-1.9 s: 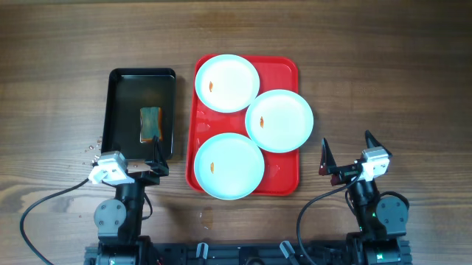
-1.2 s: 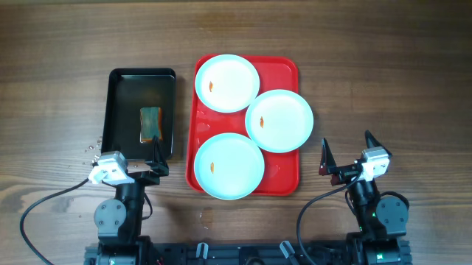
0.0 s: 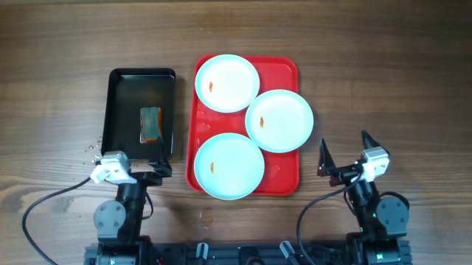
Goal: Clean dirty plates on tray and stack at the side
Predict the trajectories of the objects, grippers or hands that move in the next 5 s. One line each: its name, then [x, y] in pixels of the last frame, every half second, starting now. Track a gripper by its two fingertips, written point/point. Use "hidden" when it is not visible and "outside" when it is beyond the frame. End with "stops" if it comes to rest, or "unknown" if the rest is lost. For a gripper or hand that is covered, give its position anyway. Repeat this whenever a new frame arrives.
green and orange sponge: [151, 124] [151, 124] [151, 125] [152, 126] [152, 124] [153, 124] [155, 127] [155, 132] stops
robot's left gripper: [124, 140]/[160, 138] [116, 122]/[155, 121] [130, 113]/[165, 102] [145, 129]/[161, 123] [154, 131]/[154, 131] [135, 121]/[155, 114] [158, 126]/[158, 126] [144, 122]/[165, 118] [158, 131]/[158, 131] [156, 118]/[156, 118] [159, 130]/[159, 130]
robot's right gripper: [321, 140]/[360, 131] [318, 134]/[356, 119] [303, 100]/[333, 94] [289, 112]/[312, 111] [288, 115]/[312, 114] [288, 115]/[312, 114] [288, 116]/[312, 114] [288, 116]/[312, 114] [288, 116]/[312, 114] [288, 116]/[312, 114] [293, 114]/[319, 113]

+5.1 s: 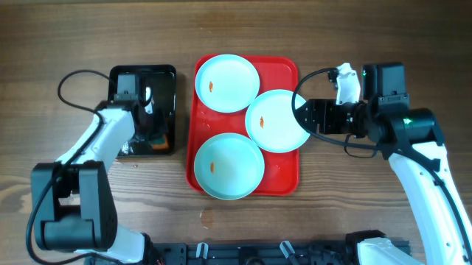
green and orange sponge: [158, 135] [186, 88] [254, 97] [273, 114] [267, 124] [250, 118] [216, 106] [175, 108] [154, 122] [141, 131] [141, 131]
light blue plate: [279, 121] [279, 121] [279, 121] [281, 122] [280, 125] [279, 123] [280, 120] [281, 118] [281, 114] [280, 110] [284, 104]
robot's left gripper: [158, 130]/[159, 130] [191, 83]/[191, 83] [253, 94]/[253, 94] [277, 112]/[277, 112] [267, 123]/[267, 123] [245, 117]/[246, 117] [221, 101]/[221, 101] [147, 90]/[147, 90] [139, 126]/[139, 126] stops
robot's right gripper: [298, 113]/[324, 113] [302, 119]/[321, 122] [308, 121]/[314, 122] [310, 121]/[313, 122] [309, 122]/[312, 123] [306, 124]/[309, 124] [311, 125]/[313, 125] [312, 125]/[314, 126] [317, 120]/[317, 120] [312, 104]/[313, 104] [308, 97]/[308, 97]

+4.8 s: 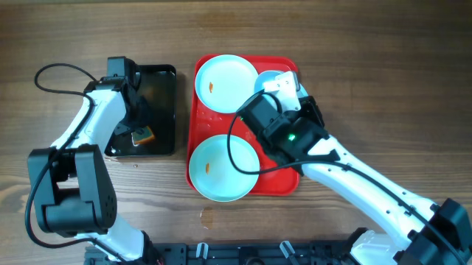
light blue plate: [283, 105] [284, 102] [284, 101] [284, 100] [287, 100] [290, 99] [333, 96] [365, 113] [363, 121] stops
robot's left gripper: [138, 125]/[140, 124] [137, 125]/[140, 124] [137, 125]/[141, 124] [139, 125]/[142, 124] [139, 125]/[142, 124] [139, 125]/[142, 124] [139, 125]/[142, 124] [139, 125]/[142, 124] [140, 125]/[143, 124] [140, 120]/[151, 114] [141, 120]/[154, 114]
robot's right gripper: [309, 98]/[310, 98] [308, 96]/[308, 96] [308, 96]/[308, 96] [308, 95]/[308, 95] [307, 96]/[307, 95] [312, 100]/[312, 100] [366, 99]/[367, 99] [400, 134]/[400, 134] [367, 109]/[377, 116] [267, 92]/[281, 87] [255, 82]/[267, 78]

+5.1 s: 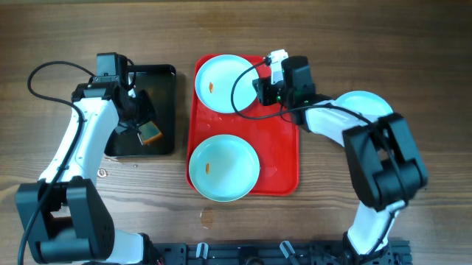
green and orange sponge: [147, 130] [147, 130] [147, 130] [148, 130] [150, 123] [151, 118] [151, 113] [188, 79] [219, 85] [235, 102] [228, 111]
light blue plate: [227, 83] [240, 91] [246, 94] [246, 94] [246, 94] [246, 94] [246, 94] [247, 104] stops
robot's left gripper: [141, 120]/[154, 114] [141, 120]/[155, 113] [139, 121]/[156, 113] [139, 126]/[149, 121] [153, 126]/[153, 126] [152, 126]/[152, 126] [152, 127]/[152, 127] [188, 74]/[188, 74] [219, 87]/[219, 87] [244, 111]/[244, 111] [226, 111]/[226, 111]
robot's right gripper: [254, 84]/[266, 81] [270, 101]/[276, 100] [275, 102]/[286, 101] [275, 113]/[289, 110] [275, 105]/[289, 101] [275, 104]/[289, 101] [272, 95]/[282, 93] [277, 101]/[278, 100] stops

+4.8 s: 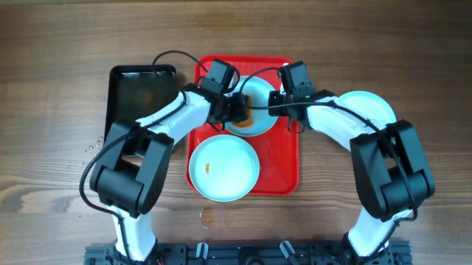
green and orange sponge: [243, 112] [207, 109] [171, 106] [143, 105] [144, 115] [145, 125] stops
light blue plate: [247, 106] [249, 106] [251, 107] [253, 106] [259, 100] [265, 93] [265, 92] [264, 91] [277, 93] [301, 97] [324, 102]
robot's left gripper: [240, 113]/[240, 113] [209, 109]/[209, 109] [180, 101]/[180, 101] [136, 105]/[136, 105] [132, 121]/[152, 113] [127, 123]/[158, 110] stops
robot's right gripper: [278, 103]/[278, 103] [269, 107]/[270, 107] [275, 106]/[276, 106] [288, 88]/[288, 88] [288, 79]/[288, 79] [283, 80]/[283, 80] [283, 80]/[283, 79] [283, 79]/[283, 79] [280, 82]/[280, 82] [292, 90]/[292, 90] [366, 103]/[367, 103]

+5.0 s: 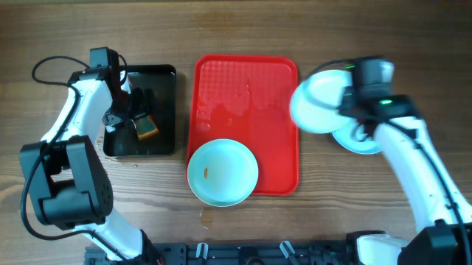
light blue plate: [324, 102] [344, 112] [363, 121] stops
light blue plate: [223, 172] [223, 172] [223, 172] [225, 179] [232, 175] [248, 130] stops
robot's left gripper: [127, 123]/[158, 110] [127, 123]/[158, 110] [127, 123]/[158, 110] [127, 123]/[158, 110] [127, 123]/[158, 110] [134, 131]/[164, 117] [129, 123]/[147, 114] [147, 122]/[148, 122] [139, 126]/[151, 122] [142, 125]/[147, 124] [142, 128]/[142, 128]
robot's right gripper: [366, 103]/[367, 103] [394, 129]/[405, 138] [312, 119]/[327, 122] [250, 165]/[261, 160] [262, 168]/[263, 167] [280, 122]/[280, 122] stops

